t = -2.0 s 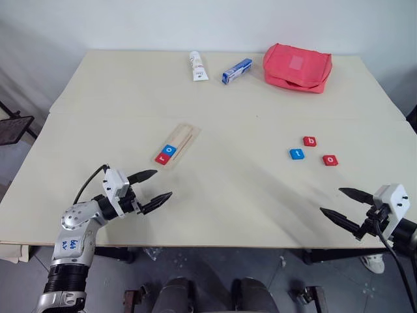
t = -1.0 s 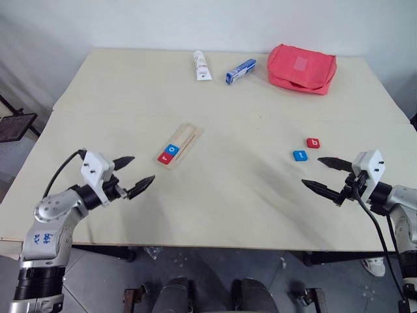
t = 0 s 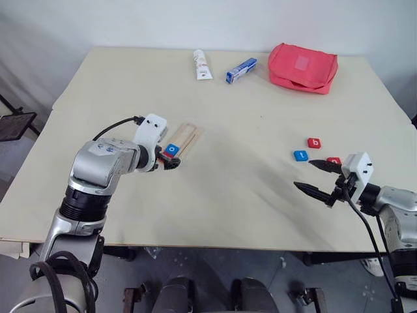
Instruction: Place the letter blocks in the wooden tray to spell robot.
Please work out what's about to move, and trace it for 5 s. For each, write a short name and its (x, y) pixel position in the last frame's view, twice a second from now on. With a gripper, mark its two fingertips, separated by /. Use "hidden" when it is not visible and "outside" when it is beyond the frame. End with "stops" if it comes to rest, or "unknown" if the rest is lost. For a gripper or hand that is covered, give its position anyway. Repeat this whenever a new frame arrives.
wooden tray: (180, 146) (180, 145) (184, 145) (199, 149) (229, 173) (257, 192) stops
red letter r block: (166, 158) (167, 157) (171, 156) (179, 160) (205, 176) (228, 190) (229, 189) stops
blue letter o block: (172, 149) (173, 149) (177, 149) (189, 154) (216, 173) (242, 190) stops
left gripper: (160, 143)/(180, 161) (163, 146)/(182, 162) (164, 153)/(182, 164) (174, 156)/(188, 170) (201, 170)/(209, 189) (225, 182)/(229, 205) (215, 172)/(220, 199) (205, 163)/(210, 193) (196, 165)/(200, 198) (195, 168)/(199, 201) (195, 170)/(198, 203)
right gripper: (308, 162)/(293, 182) (308, 166)/(293, 186) (308, 165)/(293, 186) (310, 166)/(295, 186) (323, 178)/(307, 200) (335, 189)/(317, 213) (340, 181)/(318, 200) (344, 173)/(319, 188) (346, 171)/(318, 181) (348, 170)/(319, 178) (350, 169)/(320, 175)

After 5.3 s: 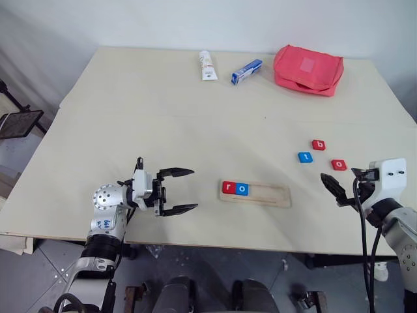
red letter b block: (319, 145) (316, 144) (313, 142) (312, 139) (313, 134) (315, 130) (318, 167) (317, 189) (314, 187) (314, 192) (312, 195)
red letter o block: (339, 165) (336, 163) stops
left gripper: (194, 171)/(198, 205) (194, 174)/(198, 207) (192, 182)/(197, 217) (188, 185)/(194, 220) (184, 182)/(189, 216) (182, 179)/(186, 212) (190, 178)/(193, 211) (198, 179)/(201, 212) (203, 181)/(207, 215) (199, 184)/(202, 217) (188, 184)/(192, 217)
right gripper: (351, 169)/(321, 173) (348, 158)/(317, 161) (338, 145)/(310, 148) (330, 138)/(306, 141) (325, 134)/(307, 137) (323, 131)/(308, 134) (326, 168)/(310, 170) (325, 190)/(309, 191) (323, 189)/(306, 190) (326, 193)/(301, 195) (326, 191)/(300, 203)

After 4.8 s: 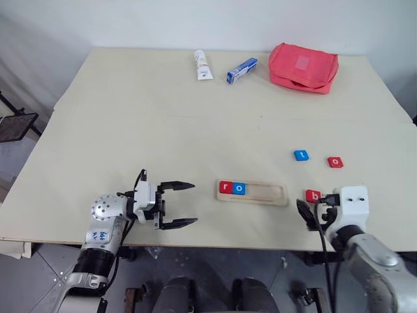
red letter b block: (313, 196) (311, 195) (312, 197) (305, 196) (276, 186) (254, 188) stops
left gripper: (195, 186)/(198, 219) (181, 183)/(185, 216) (179, 187)/(184, 220) (179, 185)/(184, 219) (179, 183)/(185, 217) (180, 183)/(186, 217) (180, 183)/(186, 216) (181, 182)/(188, 215) (181, 183)/(188, 215) (182, 184)/(188, 217) (185, 183)/(189, 216)
right gripper: (328, 196)/(297, 200) (322, 186)/(304, 208) (316, 189)/(309, 212) (307, 189)/(304, 202) (277, 179)/(276, 193) (254, 181)/(253, 195) (253, 178)/(252, 202) (265, 186)/(263, 202) (262, 190)/(261, 196) (262, 190)/(261, 194) (294, 184)/(286, 193)

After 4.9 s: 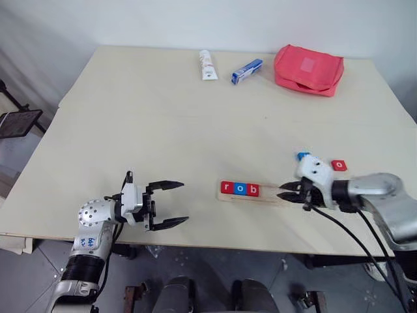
red letter o block: (339, 165) (342, 167) (340, 166) (340, 166) (338, 165) (335, 163) (330, 166) (325, 172) (315, 191) (310, 198) (311, 198)
right gripper: (279, 187)/(276, 195) (345, 176)/(318, 188) (367, 184)/(339, 192) (367, 181)/(339, 189) (359, 172)/(331, 178) (351, 163)/(324, 167) (343, 165)/(320, 167) (334, 172)/(316, 174) (323, 191)/(307, 193) (323, 193)/(301, 200) (320, 185)/(304, 207)

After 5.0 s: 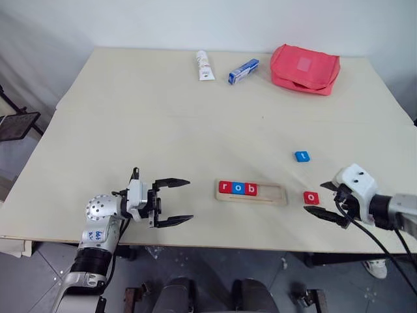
red letter o block: (311, 198) (312, 198) (304, 191) (286, 190) (267, 189) stops
right gripper: (320, 185)/(304, 207) (311, 188)/(306, 212) (304, 184)/(300, 198) (285, 183)/(282, 196) (266, 182)/(264, 195) (264, 180)/(263, 198) (266, 176)/(264, 201) (271, 181)/(269, 200) (272, 186)/(271, 196) (276, 186)/(276, 189) (305, 175)/(292, 181)

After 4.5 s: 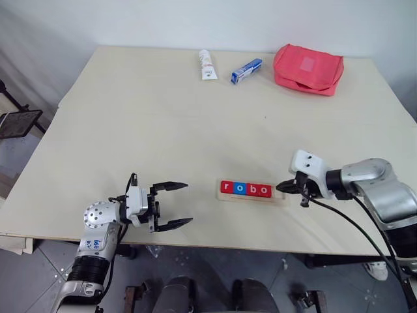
blue letter t block: hidden hidden (306, 158) (305, 158) (304, 157) (307, 159) (318, 168) (318, 194) (312, 198) stops
left gripper: (188, 185)/(193, 218) (186, 181)/(190, 214) (184, 177)/(188, 209) (181, 179)/(186, 211) (178, 185)/(185, 218) (178, 185)/(184, 218) (180, 183)/(184, 215) (183, 182)/(186, 215) (183, 182)/(186, 215) (184, 182)/(188, 215) (180, 187)/(186, 221)
right gripper: (276, 186)/(276, 189) (305, 175)/(292, 181) (334, 163)/(308, 172) (332, 155)/(305, 160) (317, 153)/(295, 156) (315, 159)/(300, 161) (326, 168)/(310, 170) (326, 195)/(309, 196) (326, 196)/(296, 198) (315, 187)/(300, 212) (311, 187)/(312, 215)

